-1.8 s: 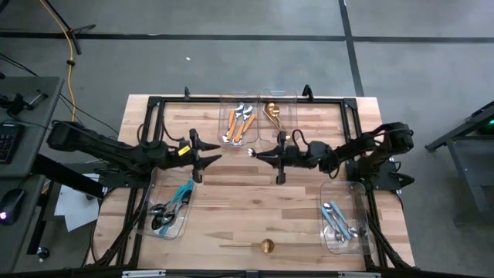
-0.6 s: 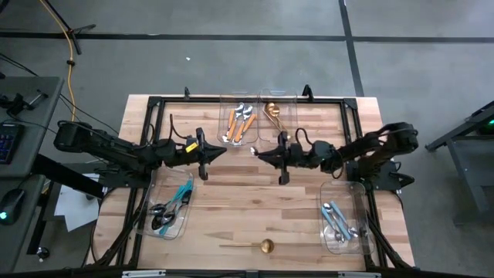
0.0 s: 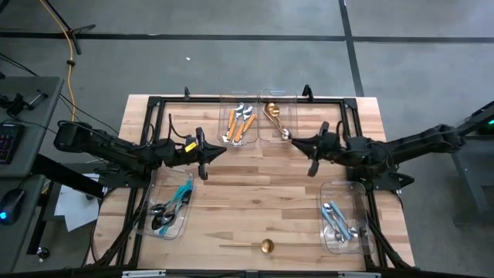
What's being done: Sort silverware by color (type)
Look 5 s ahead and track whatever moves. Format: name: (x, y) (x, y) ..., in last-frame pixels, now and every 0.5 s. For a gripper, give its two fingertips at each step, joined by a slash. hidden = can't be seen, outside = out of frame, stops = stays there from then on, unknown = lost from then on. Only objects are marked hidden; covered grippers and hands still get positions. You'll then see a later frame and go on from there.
blue-handled spoon: (286, 137) (308, 168) (329, 199) (335, 213) hidden hidden hidden hidden (338, 219) stops
robot's right gripper: (292, 140)/(292, 140) (293, 169)/(293, 169) (329, 197)/(329, 197) (346, 205)/(346, 205) (340, 218)/(340, 218) (338, 215)/(338, 214) (337, 216)/(340, 213) (338, 193)/(341, 188) (296, 189)/(298, 185) (269, 176)/(269, 170) (265, 168)/(266, 162)

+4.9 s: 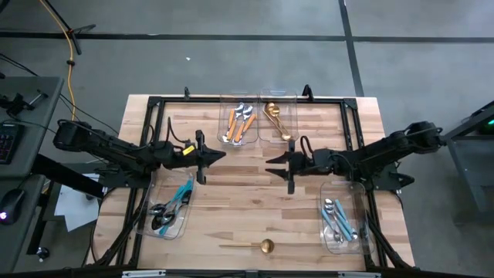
gold spoon: (253, 246) (253, 246) (253, 246) (253, 246) (253, 246) (253, 246) (253, 246) (253, 246) (256, 240) (266, 211) (276, 181)
robot's right gripper: (265, 169)/(266, 163) (265, 168)/(266, 162) (270, 189)/(271, 184) (281, 225)/(284, 221) (275, 242)/(278, 239) (273, 248)/(276, 245) (270, 246)/(273, 243) (271, 245)/(273, 244) (272, 244)/(272, 244) (275, 222)/(275, 222) (293, 178)/(293, 178)

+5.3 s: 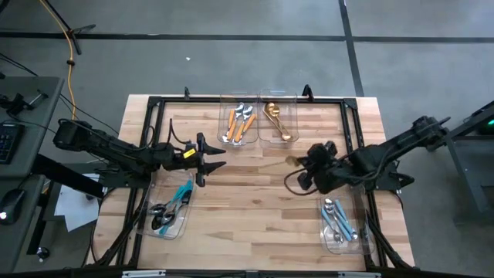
gold spoon: (282, 163) (278, 163) (275, 164) (271, 164) (265, 168) (263, 166) (263, 165) (262, 164) (264, 160) (254, 142) (260, 141)
robot's left gripper: (226, 153)/(226, 163) (226, 152)/(226, 163) (227, 153)/(227, 163) (244, 159)/(245, 168) (249, 167)/(249, 175) (248, 172)/(248, 180) (253, 172)/(254, 180) (253, 171)/(253, 171) (253, 169)/(253, 169) (250, 155)/(250, 155) (259, 155)/(259, 155)
robot's right gripper: (298, 160)/(298, 160) (302, 144)/(302, 144) (300, 144)/(300, 144) (288, 154)/(288, 154) (281, 158)/(281, 158) (279, 156)/(279, 156) (279, 156)/(279, 156) (279, 156)/(279, 156) (284, 156)/(286, 152) (297, 162)/(302, 154) (272, 154)/(274, 146)

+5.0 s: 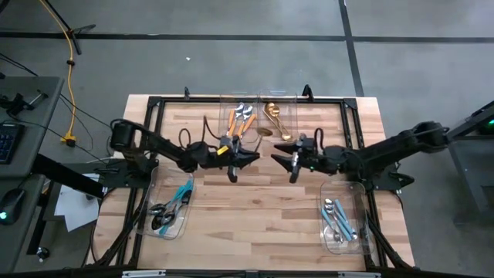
gold spoon: (260, 141) (267, 142) (266, 144) (266, 148) (285, 143) (291, 141) (288, 124) (281, 119) (277, 120) (275, 121) (274, 122)
robot's left gripper: (259, 155)/(259, 155) (265, 157)/(265, 157) (265, 157)/(265, 157) (265, 156)/(265, 158) (243, 143)/(244, 145) (222, 144)/(222, 146) stops
robot's right gripper: (272, 154)/(274, 146) (261, 151)/(263, 142) (260, 147)/(260, 146) (260, 148)/(260, 148) (280, 144)/(280, 144) (289, 140)/(289, 140) (284, 126)/(284, 126) (276, 97)/(276, 97) (273, 115)/(274, 115) stops

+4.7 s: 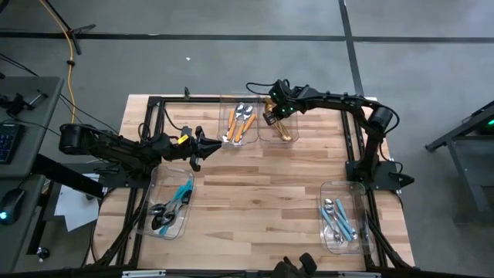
robot's left gripper: (222, 143)/(222, 146) (222, 144)/(222, 146) (222, 144)/(222, 147) (222, 144)/(222, 147) (222, 144)/(222, 147) (222, 144)/(222, 147) (222, 144)/(222, 146) (222, 144)/(222, 146) (222, 143)/(222, 146) (218, 149)/(217, 152) (214, 153)/(213, 156)
robot's right gripper: (275, 116)/(276, 115) (275, 116)/(276, 115) (275, 116)/(276, 115) (274, 116)/(276, 115) (271, 118)/(279, 113) (272, 118)/(280, 113) (271, 112)/(279, 107) (288, 101)/(295, 92) (292, 116)/(296, 107) (285, 161)/(284, 148) (291, 166)/(290, 152)

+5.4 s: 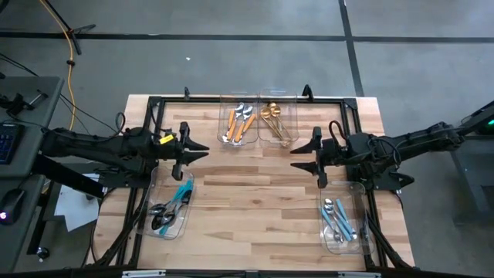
robot's left gripper: (209, 149)/(209, 153) (209, 150)/(209, 153) (210, 142)/(210, 143) (210, 140)/(210, 140) (201, 146)/(201, 146) (196, 153)/(196, 153) stops
robot's right gripper: (291, 163)/(290, 152) (290, 156)/(290, 156) (294, 151)/(294, 151) (295, 152)/(295, 152) (296, 152)/(296, 152) (296, 153)/(296, 153) (299, 156)/(299, 156) (307, 155)/(307, 155) (306, 156)/(306, 156) (305, 160)/(305, 160) (305, 162)/(305, 162)

